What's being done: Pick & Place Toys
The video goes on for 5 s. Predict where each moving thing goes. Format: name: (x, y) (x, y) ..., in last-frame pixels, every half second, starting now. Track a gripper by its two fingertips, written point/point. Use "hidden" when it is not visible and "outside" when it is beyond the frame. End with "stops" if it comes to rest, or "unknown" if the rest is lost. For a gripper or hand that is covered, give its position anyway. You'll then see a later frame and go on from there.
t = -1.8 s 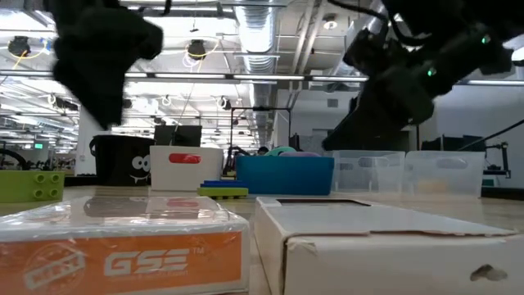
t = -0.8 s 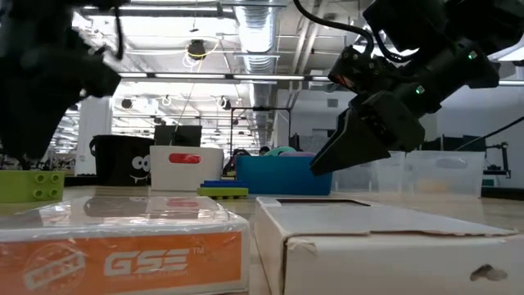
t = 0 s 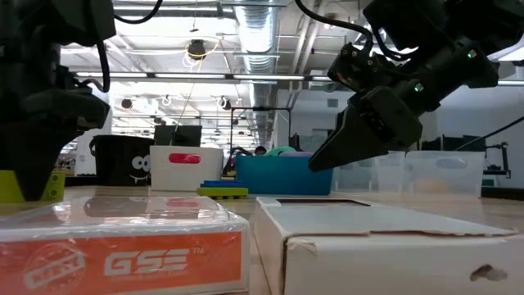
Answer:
large lime green brick: (29, 186) (30, 186) (152, 36) hidden hidden hidden hidden hidden hidden hidden hidden
robot's left gripper: (12, 205)/(36, 206) (23, 202)/(29, 203) (156, 51)/(156, 39) outside outside outside outside outside outside stops
robot's right gripper: (308, 168)/(309, 165) (304, 162)/(305, 160) (310, 40)/(294, 42) outside outside outside outside outside outside outside outside

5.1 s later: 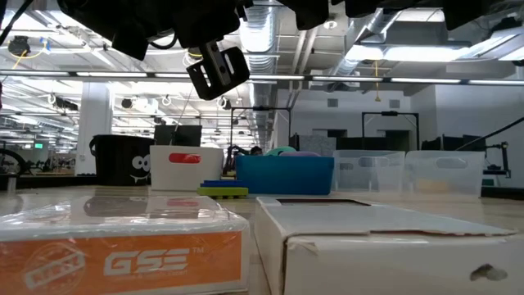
large lime green brick: hidden hidden hidden hidden (415, 93) (430, 121) (452, 169) (460, 188) stops
robot's left gripper: outside outside (229, 4)/outside (201, 40)/(189, 4) (182, 103)/(177, 82) (193, 81)/(187, 57) (209, 45)/(202, 17) (219, 78)/(217, 56) (228, 109)/(234, 100) (223, 147)/(230, 142) (206, 165)/(218, 165)
robot's right gripper: outside outside outside (283, 51)/(283, 53) (384, 69)/(393, 69) (429, 118)/(441, 115) (416, 127)/(433, 125) (363, 67)/(368, 78) (347, 95)/(351, 105) (319, 138)/(323, 145) (309, 132)/(313, 139)

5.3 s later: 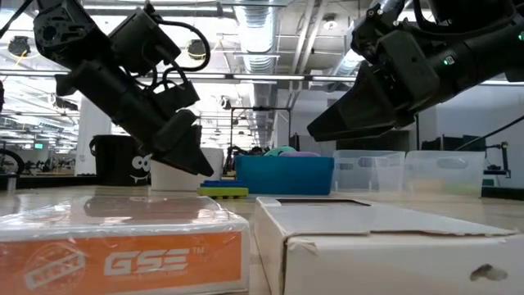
flat lime green brick: (222, 193) (223, 188) (226, 179) (231, 177) (231, 176) (233, 173) (243, 152) (250, 105) (249, 50) (260, 27) (267, 17)
blue brick: (224, 188) (224, 188) (225, 188) (227, 188) (229, 188) (234, 186) (249, 170) (267, 133) (277, 85) (287, 62) (294, 52)
robot's left gripper: (199, 172)/(211, 173) (194, 177)/(208, 177) (200, 197)/(214, 198) (204, 188)/(219, 190) (207, 189)/(219, 190) (211, 191)/(217, 192) (227, 180)/(232, 177) (243, 144)/(243, 130) (252, 94)/(247, 70) (259, 84)/(253, 57) (270, 74)/(264, 44)
robot's right gripper: (309, 131)/(313, 139) (308, 131)/(313, 139) (308, 131)/(313, 139) (308, 131)/(313, 139) (308, 131)/(313, 139) (308, 131)/(313, 139) (308, 131)/(313, 139) (312, 119)/(310, 118) (316, 78)/(308, 75) (310, 76)/(305, 73) (301, 49)/(296, 52)

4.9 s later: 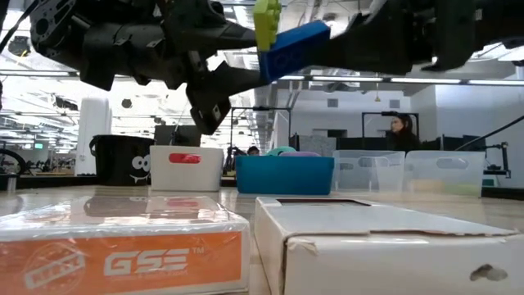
flat lime green brick: (267, 16) (266, 19) (264, 23) (271, 23) (269, 51) (264, 110) (261, 151) (258, 193) (258, 201) stops
blue brick: (294, 51) (295, 57) (295, 68) (297, 82) (309, 103) (336, 113) (373, 106) (409, 100) (429, 141) (438, 184) (430, 187)
robot's left gripper: (268, 73)/(263, 44) (268, 78)/(263, 49) (267, 83)/(262, 52) (270, 86)/(262, 42) (273, 90)/(264, 43) (214, 205)/(218, 192) (230, 156)/(232, 138) (238, 94)/(238, 71) (238, 95)/(239, 73) (237, 95)/(238, 74) (232, 83)/(230, 57)
robot's right gripper: (303, 59)/(300, 61) (300, 41)/(294, 47) (303, 60)/(299, 61) (304, 68)/(300, 68) (316, 111)/(312, 108) (334, 93)/(335, 93) (342, 85)/(346, 83) (400, 89)/(408, 89) (421, 105)/(431, 103) (402, 119)/(421, 111) (343, 85)/(353, 87)

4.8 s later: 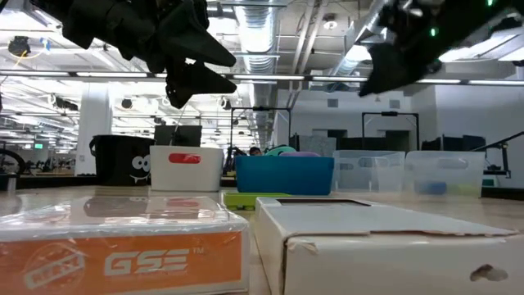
flat lime green brick: (258, 201) (258, 201) (258, 201) (258, 201) (258, 201) (258, 201) (258, 201) (258, 201) (257, 201) (264, 198) (276, 106)
robot's left gripper: (234, 89)/(233, 65) (230, 76)/(225, 48) (230, 102)/(235, 86) (229, 157)/(229, 154) (224, 190)/(222, 196) (222, 193)/(225, 192) (234, 181)/(239, 175) (239, 202)/(248, 206) (239, 203)/(246, 209) (244, 203)/(249, 202) (258, 119)/(259, 99)
robot's right gripper: (360, 96)/(375, 93) (325, 83)/(332, 88) (301, 107)/(307, 111) (293, 96)/(298, 101) (293, 99)/(298, 103) (295, 102)/(299, 105) (295, 103)/(300, 106) (295, 103)/(300, 106) (295, 103)/(300, 106) (297, 105)/(300, 105) (333, 52)/(316, 41)

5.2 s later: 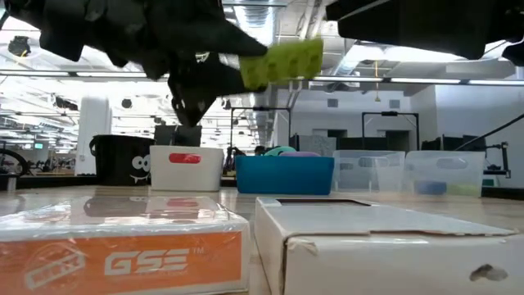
flat lime green brick: (282, 63) (289, 18) (290, 17) (289, 18) (297, 25) (321, 32) (362, 73) (398, 121) (422, 154) (446, 188) (446, 188)
robot's left gripper: (262, 85)/(261, 59) (272, 43)/(269, 9) (274, 42)/(270, 9) (275, 38)/(271, 4) (278, 58)/(269, 4) (253, 142)/(254, 130) (252, 143)/(254, 133) (253, 142)/(255, 132) (252, 144)/(255, 131) (251, 145)/(257, 129) (237, 148)/(230, 126)
robot's right gripper: (337, 31)/(325, 17) (321, 37)/(314, 27) (311, 10)/(305, 9) (310, 12)/(308, 12) (308, 13)/(307, 14) (330, 29)/(333, 28) (341, 84)/(344, 84) (410, 101)/(413, 100) (426, 125)/(433, 123) (389, 103)/(404, 100) (376, 43)/(370, 58)

